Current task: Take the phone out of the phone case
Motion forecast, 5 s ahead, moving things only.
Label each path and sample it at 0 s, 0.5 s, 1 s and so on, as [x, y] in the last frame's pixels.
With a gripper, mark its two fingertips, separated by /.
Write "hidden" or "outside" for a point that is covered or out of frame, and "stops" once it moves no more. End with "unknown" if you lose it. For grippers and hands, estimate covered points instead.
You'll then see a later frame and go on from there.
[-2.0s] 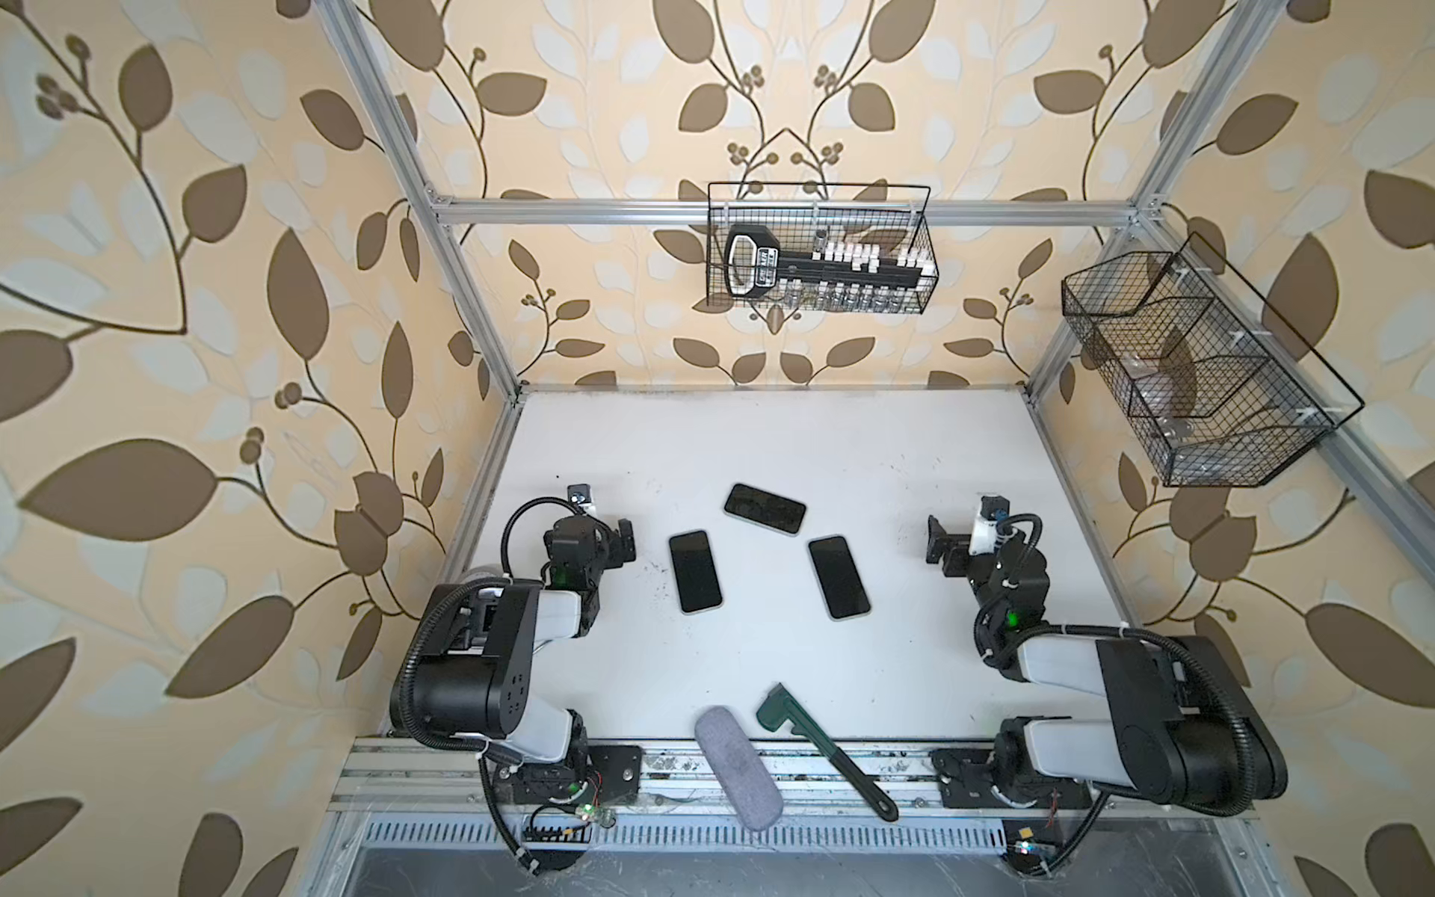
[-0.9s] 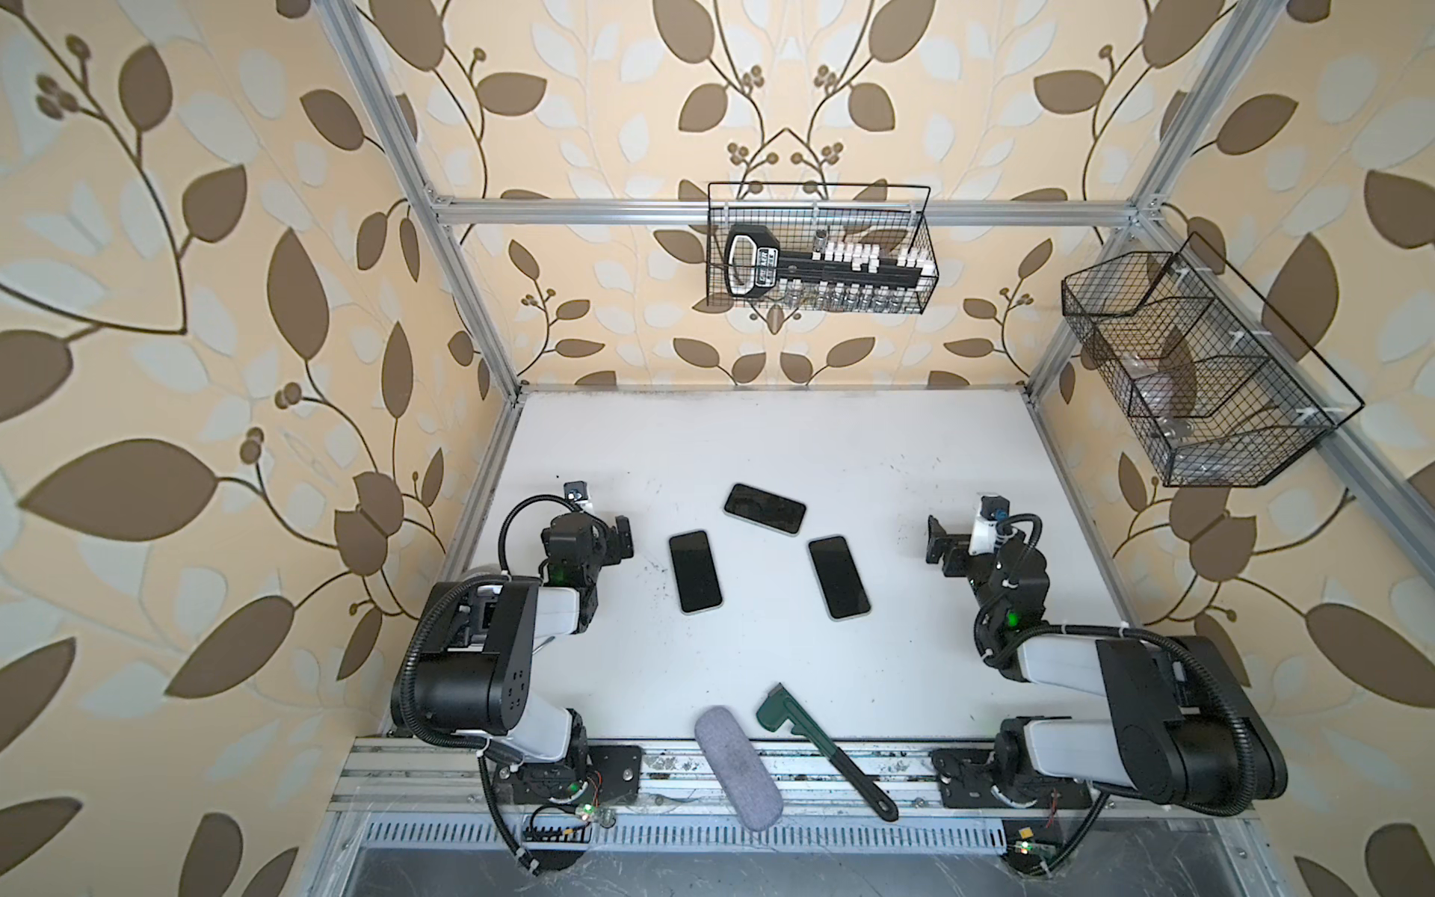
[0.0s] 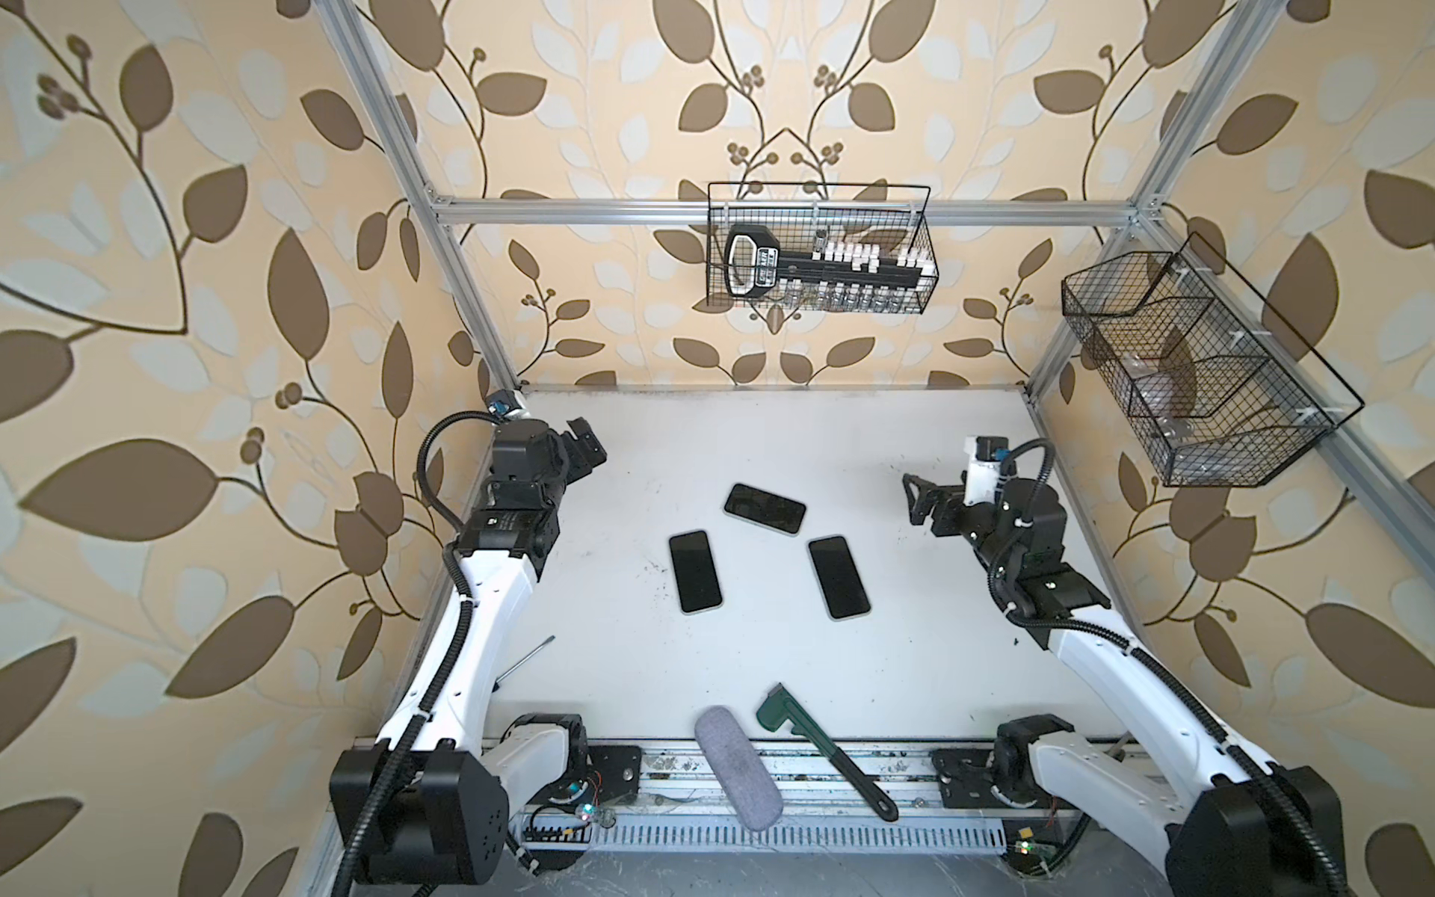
black smartphone in a case: [839, 576] [839, 576] [839, 576] [839, 576] [839, 576] [839, 576] [839, 573] [840, 565] [837, 554] [833, 549] [832, 543]
robot's left gripper: [533, 455]/[588, 427] [562, 514]/[612, 477] [572, 518]/[617, 479] [576, 520]/[621, 481] [578, 521]/[622, 482] [581, 527]/[623, 487] [629, 532]/[670, 497] [735, 536]/[774, 518] [790, 532]/[821, 519] [804, 529]/[823, 520] [819, 522]/[823, 520]
robot's right gripper: [905, 478]/[960, 476] [834, 569]/[889, 561] [820, 587]/[872, 579] [815, 592]/[864, 584] [818, 589]/[865, 582] [822, 587]/[860, 581] [826, 586]/[863, 582] [825, 575]/[862, 572] [814, 561]/[849, 558] stops

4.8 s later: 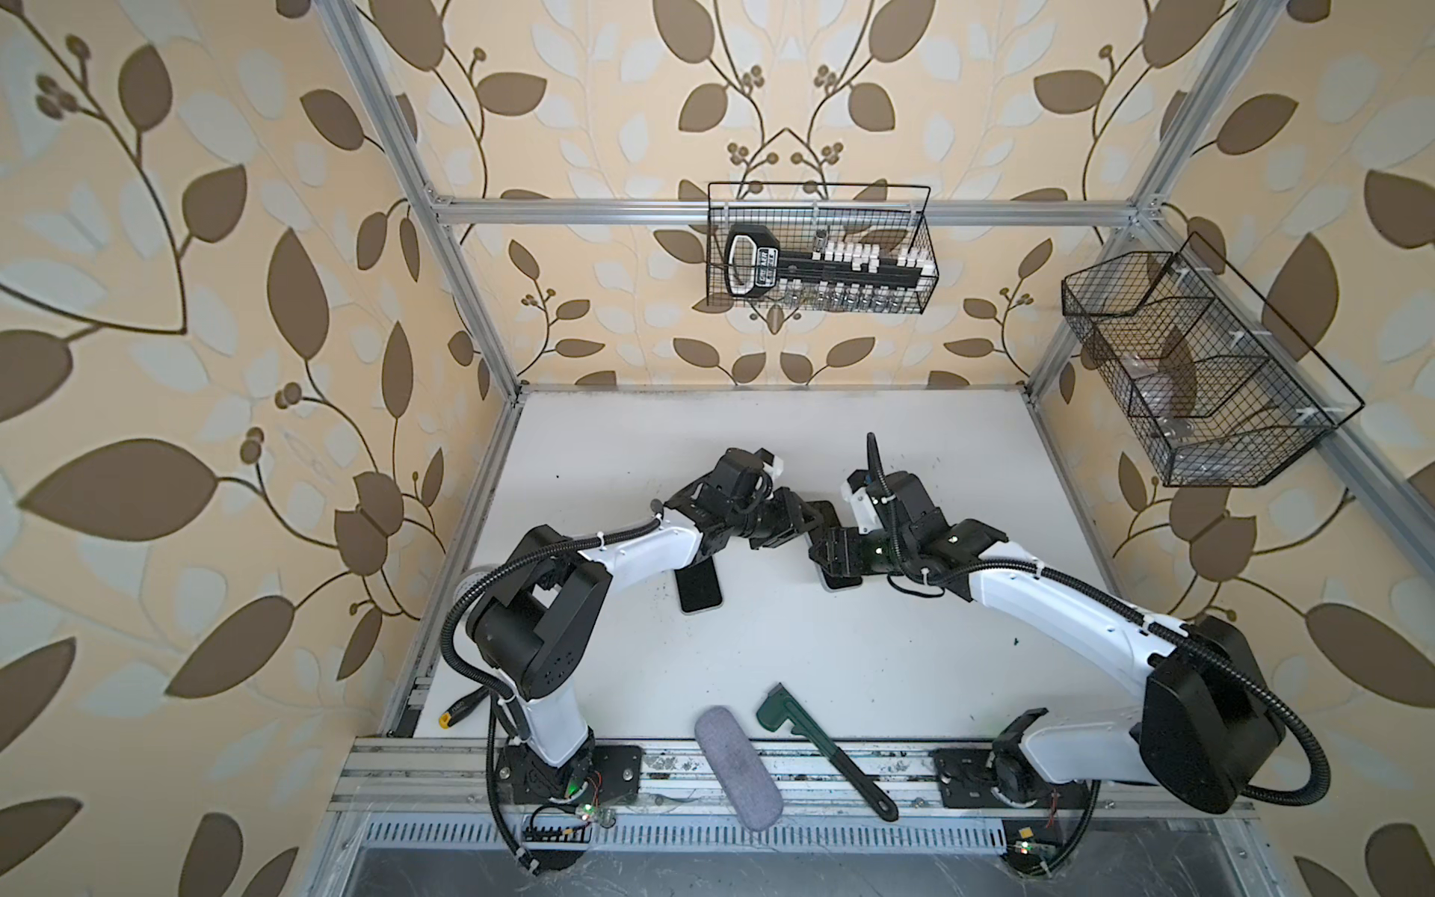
black smartphone in a case: [832, 545] [832, 540] [825, 514] [792, 444] [784, 439] [778, 435] [779, 438] [783, 439] stops
robot's left gripper: [811, 527]/[823, 520] [820, 520]/[823, 518] [810, 489]/[813, 486] [771, 428]/[774, 425] [757, 421]/[759, 418] [755, 422]/[756, 418] [755, 426]/[756, 423] [761, 429]/[762, 425] stops
robot's right gripper: [814, 553]/[847, 551] [813, 550]/[846, 549] [836, 502]/[880, 503] [867, 476]/[889, 483] [859, 493]/[873, 503] [828, 496]/[838, 506] [812, 478]/[819, 487] [806, 474]/[810, 481] [802, 472]/[805, 479] stops

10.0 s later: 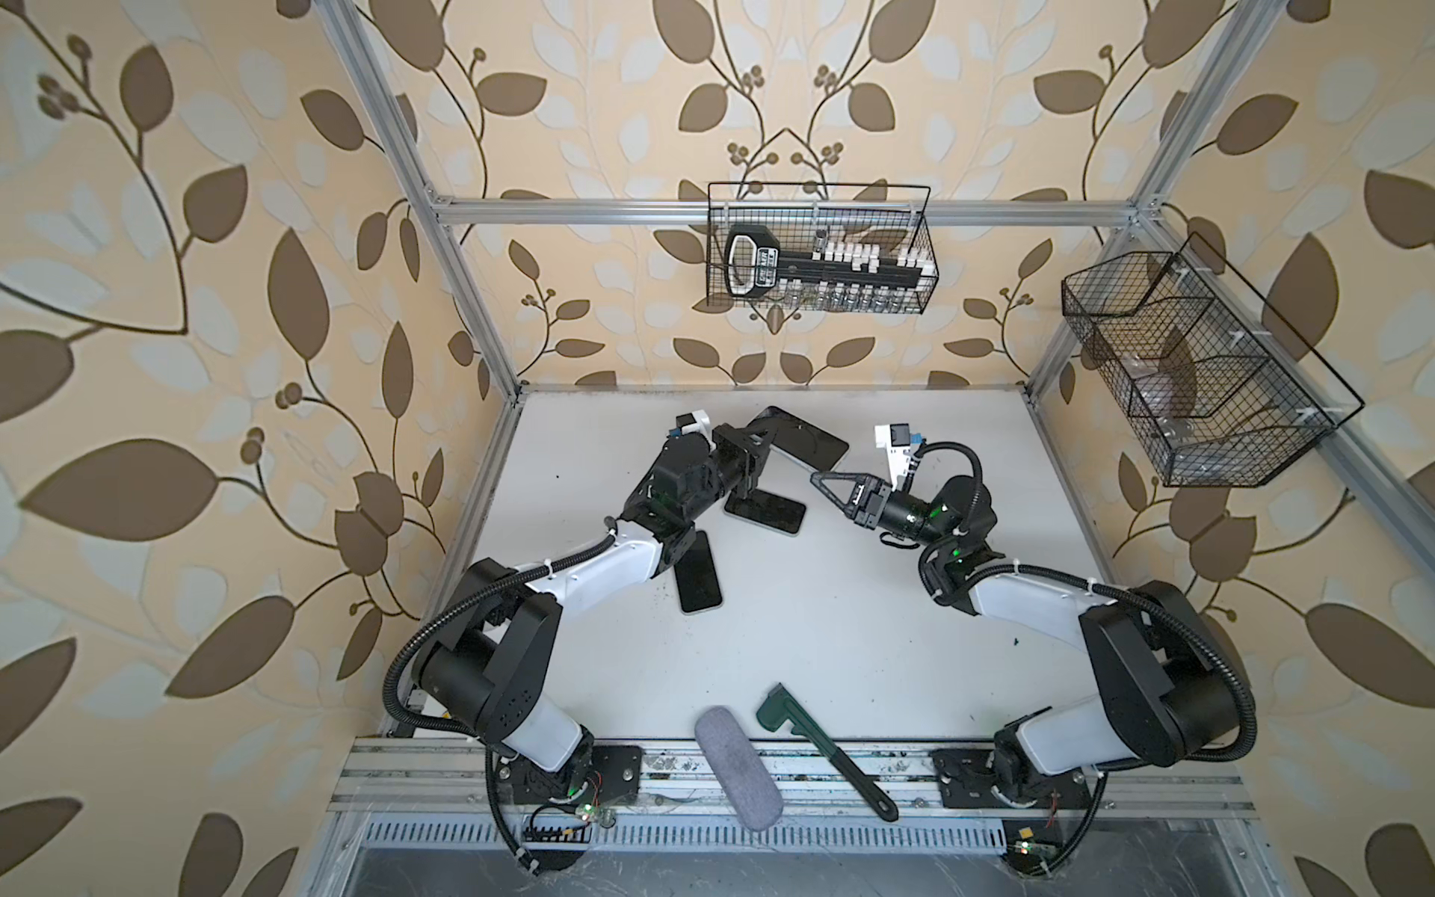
black smartphone in a case: [798, 440] [796, 432] [778, 405] [787, 421] [791, 434] [798, 437] [805, 439] stops
robot's left gripper: [774, 431]/[774, 427] [776, 432]/[776, 427] [761, 395]/[762, 391] [782, 390]/[784, 389] [790, 404]/[791, 404] [801, 408]/[802, 408] stops
robot's right gripper: [813, 478]/[814, 478] [815, 483]/[815, 482] [825, 501]/[839, 485] [833, 492]/[848, 473] [822, 507]/[830, 491] [813, 502]/[818, 489] stops

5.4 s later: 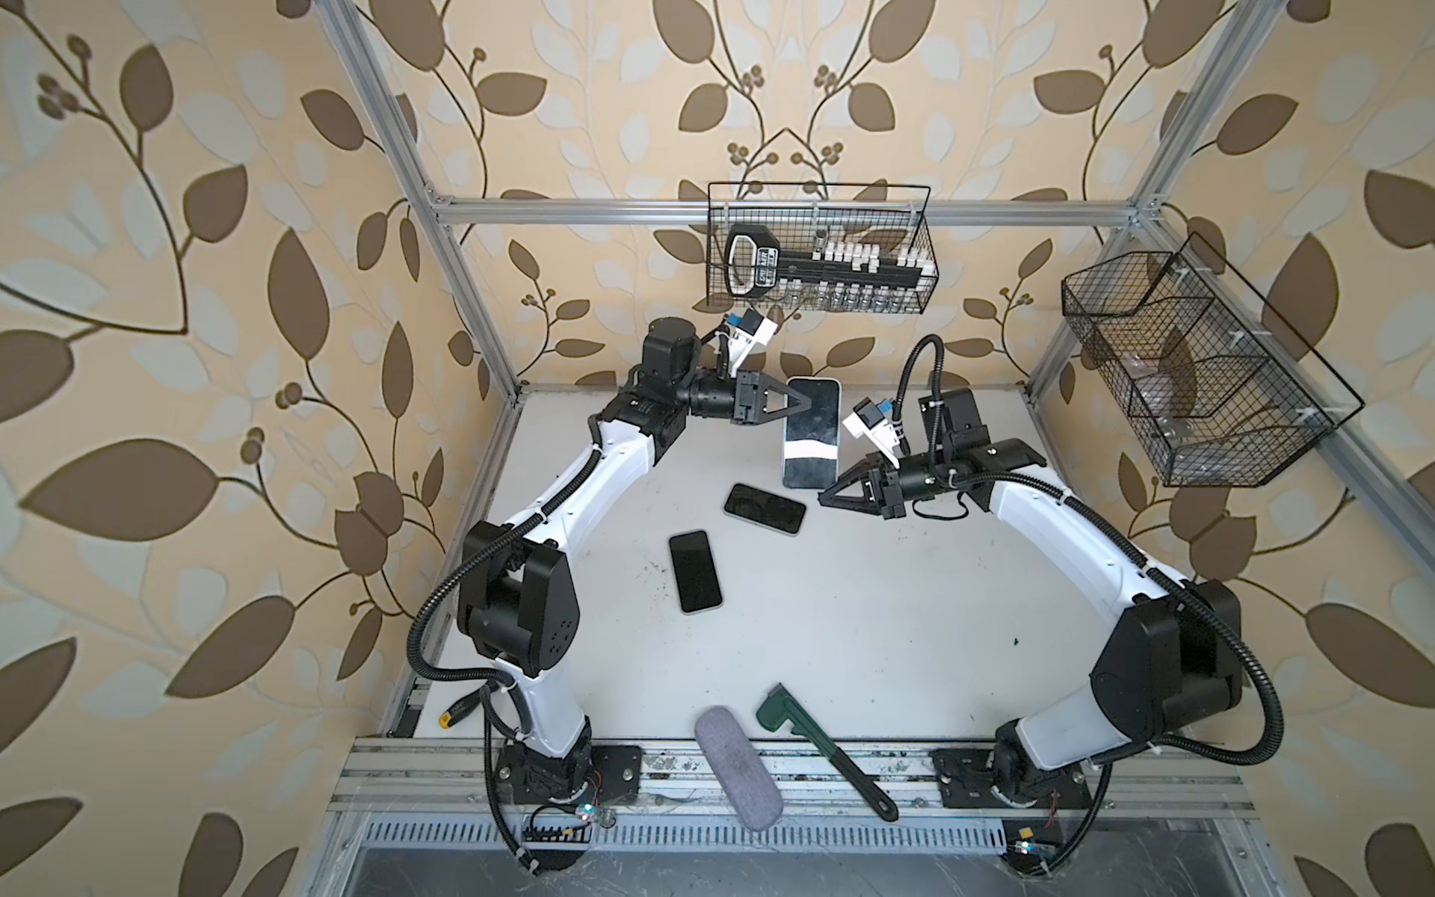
robot's left gripper: [811, 404]/[812, 404] [818, 404]/[819, 403] [826, 401]/[827, 399] [832, 394]/[832, 391] [827, 410]/[828, 408] [825, 410]/[827, 408] [825, 407]/[827, 406] [826, 405]/[827, 403] [827, 396]/[828, 394] [806, 393]/[807, 391] [766, 391]/[768, 387]
robot's right gripper: [820, 498]/[820, 496] [827, 503]/[826, 500] [833, 505]/[832, 501] [837, 508]/[834, 500] [847, 516]/[842, 493] [846, 512]/[842, 495] [834, 507]/[832, 497] [835, 506]/[833, 501] [842, 505]/[841, 501] [852, 508]/[847, 490] [857, 467]/[874, 463]

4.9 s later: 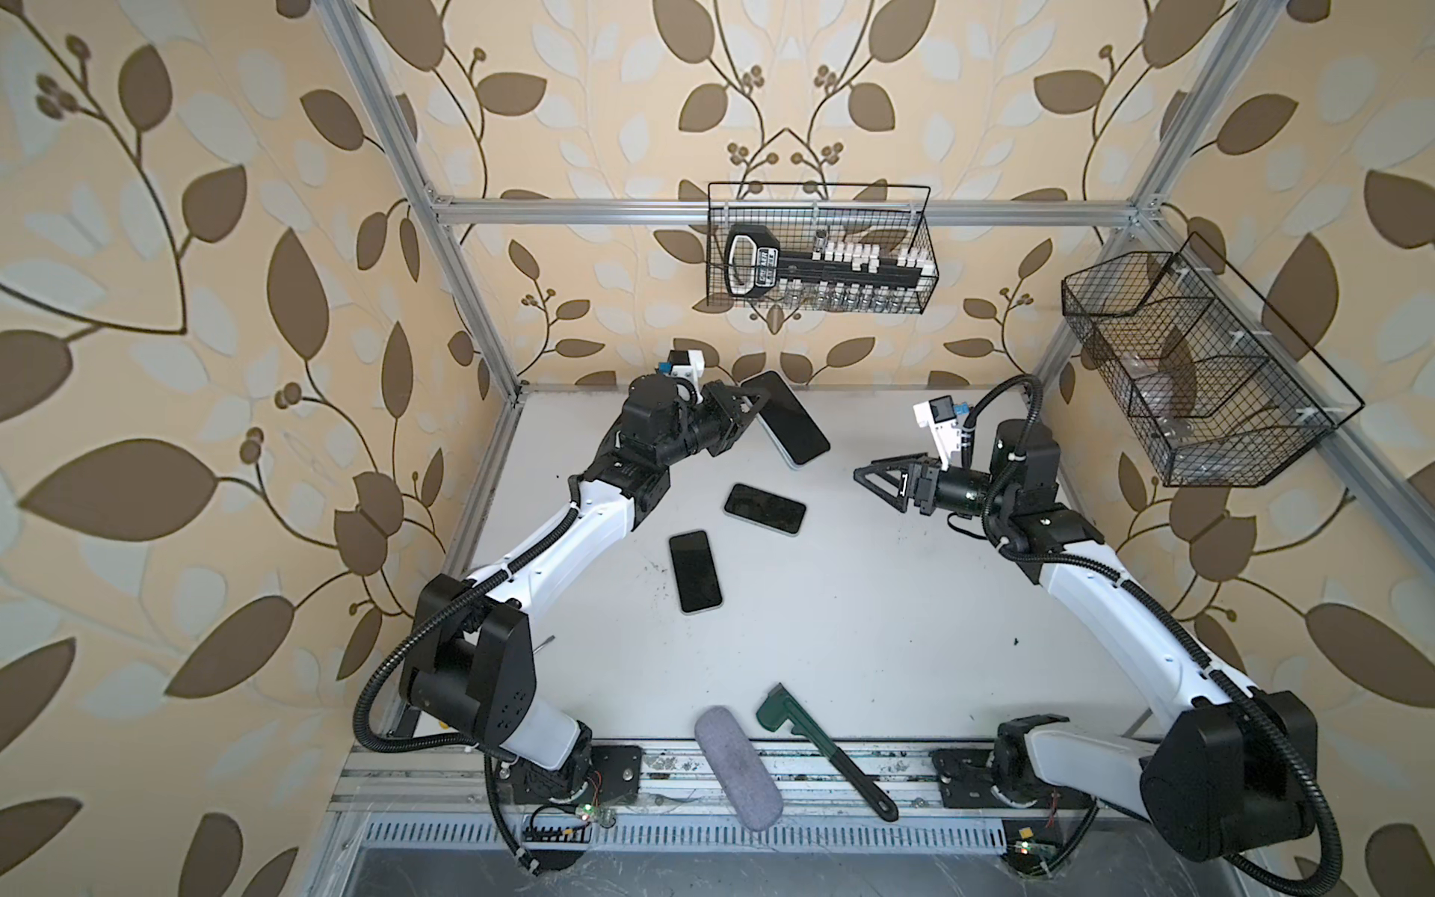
black smartphone in a case: [785, 419] [816, 413] [791, 442] [767, 475] [773, 475] [774, 473] [778, 471] [782, 473] [787, 477] [792, 482] [794, 489]
robot's left gripper: [766, 397]/[768, 394] [801, 384]/[803, 381] [786, 414]/[788, 413] [765, 443]/[766, 445] [773, 447]/[774, 449] [773, 443]/[775, 445] [776, 441]/[778, 443] [780, 442]/[781, 443] [790, 443]/[791, 444] [798, 451]/[798, 453] [797, 461]/[797, 463]
robot's right gripper: [856, 473]/[871, 466] [857, 454]/[878, 442] [830, 501]/[844, 481] [800, 541]/[810, 517] [789, 543]/[793, 525] [785, 539]/[787, 527] [793, 533]/[793, 527] [796, 534]/[796, 530] [802, 538]/[801, 534] [806, 546]/[805, 541] [798, 555]/[797, 550]

